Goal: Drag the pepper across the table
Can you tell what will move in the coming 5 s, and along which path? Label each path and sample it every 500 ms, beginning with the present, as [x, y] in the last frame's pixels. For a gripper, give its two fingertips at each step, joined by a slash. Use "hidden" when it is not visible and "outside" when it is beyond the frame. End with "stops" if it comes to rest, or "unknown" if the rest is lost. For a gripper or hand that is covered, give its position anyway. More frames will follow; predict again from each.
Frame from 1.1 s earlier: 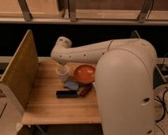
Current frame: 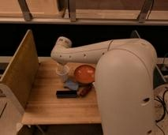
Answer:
robot's right gripper: [60, 70]/[66, 54] [60, 70]/[66, 54] [60, 70]/[66, 54] [66, 75]/[77, 62] [66, 87]/[78, 74] [66, 87]/[79, 74] [75, 89]/[92, 84] [80, 93]/[97, 92] [80, 90]/[97, 89] [81, 92]/[97, 93] [83, 92]/[93, 93]

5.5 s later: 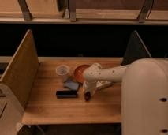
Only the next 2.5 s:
dark red pepper: [88, 95] [87, 98] [93, 100] [102, 99] [108, 96] [112, 96]
robot's right gripper: [87, 94]/[88, 94] [86, 97]/[87, 97] [93, 101]/[95, 100] [101, 98]/[102, 98] [111, 96]/[112, 96] [110, 96]/[116, 97]

